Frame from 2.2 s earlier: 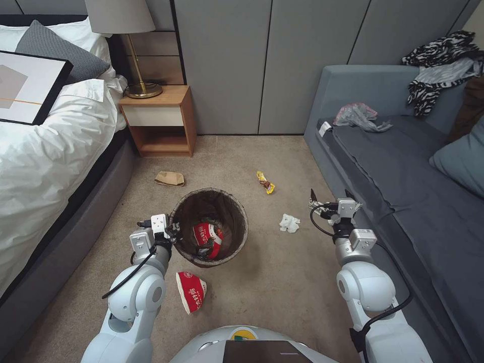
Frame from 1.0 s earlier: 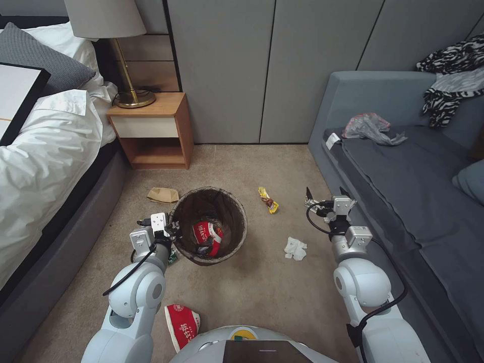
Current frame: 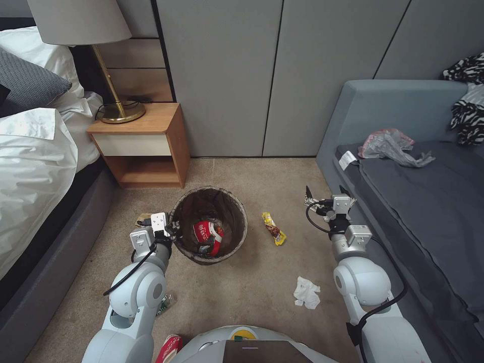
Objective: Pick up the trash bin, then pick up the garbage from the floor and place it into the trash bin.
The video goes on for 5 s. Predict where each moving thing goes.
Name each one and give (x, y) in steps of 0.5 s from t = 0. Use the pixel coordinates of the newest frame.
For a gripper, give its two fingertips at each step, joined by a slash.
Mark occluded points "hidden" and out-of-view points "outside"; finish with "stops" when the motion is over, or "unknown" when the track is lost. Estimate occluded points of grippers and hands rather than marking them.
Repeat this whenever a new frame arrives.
red paper cup: (169, 353) (172, 350) (175, 348) stops
robot's right gripper: (341, 185)/(308, 185) (343, 198)/(311, 199) (338, 220)/(308, 222) (337, 239)/(308, 244) (330, 253)/(303, 257) (330, 270)/(304, 273) (325, 273)/(300, 276) (321, 275)/(297, 278) (321, 278)/(297, 282) (321, 282)/(297, 285) (312, 282)/(301, 285)

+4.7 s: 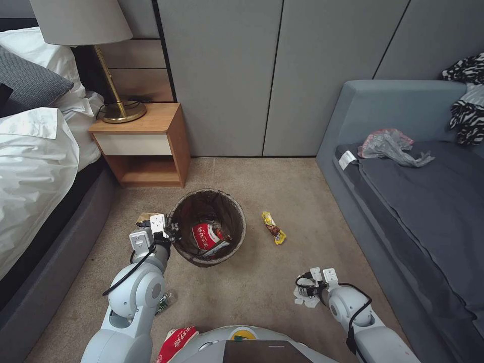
crumpled white tissue: (307, 292) (307, 292) (306, 291) (305, 289) (304, 289) (303, 289) (304, 289) (305, 290) (305, 289) (306, 286) (306, 273)
robot's right gripper: (318, 283)/(298, 286) (310, 284)/(304, 285) (307, 283)/(307, 283) (313, 279)/(300, 281) (315, 279)/(294, 284) (309, 280)/(294, 284) (308, 280)/(295, 284) (307, 280)/(297, 283) (305, 277)/(305, 277) (303, 277)/(303, 277) (304, 270)/(304, 270)

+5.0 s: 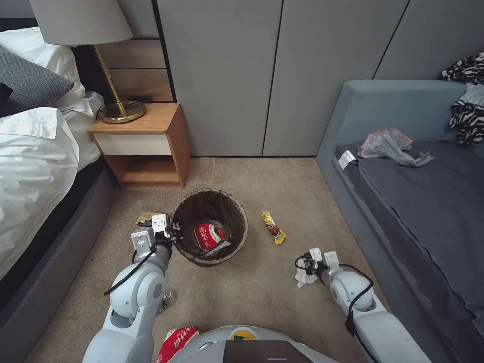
crumpled white tissue: (306, 273) (309, 232) (290, 185) (256, 190) (242, 204) (233, 220) (224, 232) (215, 240) (205, 243) (202, 241) (200, 241)
robot's right gripper: (304, 270)/(304, 270) (311, 225)/(311, 225) (303, 178)/(303, 178) (275, 166)/(275, 166) (248, 191)/(248, 191) (233, 211)/(233, 211) (226, 220)/(226, 221) (228, 213)/(222, 228) (236, 195)/(224, 223) (295, 150)/(269, 165) (344, 177)/(312, 179)

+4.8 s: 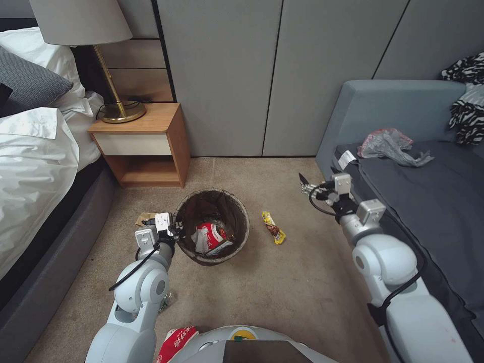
yellow snack wrapper: (274, 228) (274, 228) (274, 228) (275, 239) (279, 259) (282, 275) (283, 279) stops
red paper cup: (177, 346) (177, 346) (177, 346) (170, 352) (161, 359) hidden hidden hidden hidden hidden hidden
robot's right gripper: (333, 166)/(302, 172) (347, 185)/(314, 185) (341, 186)/(308, 187) (341, 185)/(308, 186) (342, 184)/(308, 186) (342, 183)/(308, 185) (336, 208)/(305, 209) (329, 222)/(300, 228) (313, 241)/(288, 250) (313, 248)/(290, 257) (302, 258)/(281, 268)

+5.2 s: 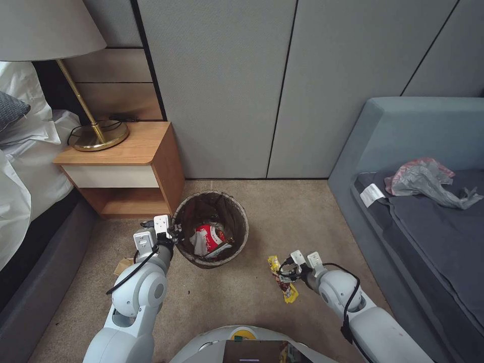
yellow snack wrapper: (283, 279) (283, 279) (283, 279) (284, 279) (287, 277) (288, 271) (294, 232) (269, 185) (241, 188) (224, 208) (218, 220)
robot's right gripper: (297, 260)/(277, 270) (293, 264)/(273, 275) (289, 264)/(270, 275) (282, 266)/(268, 275) (278, 269)/(275, 271) (279, 261)/(279, 261) (285, 215)/(285, 215) (262, 166)/(262, 166) (231, 181)/(231, 181) (209, 207)/(209, 207) (205, 223)/(205, 223)

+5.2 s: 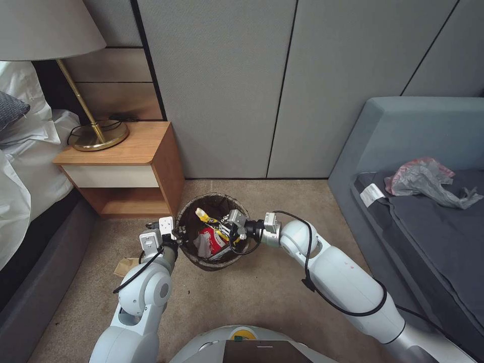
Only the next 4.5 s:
yellow snack wrapper: (216, 225) (210, 233) (203, 239) stops
robot's right gripper: (205, 223)/(205, 223) (209, 214)/(204, 226) (214, 208)/(202, 234) (258, 164)/(236, 184) (319, 178)/(289, 179) stops

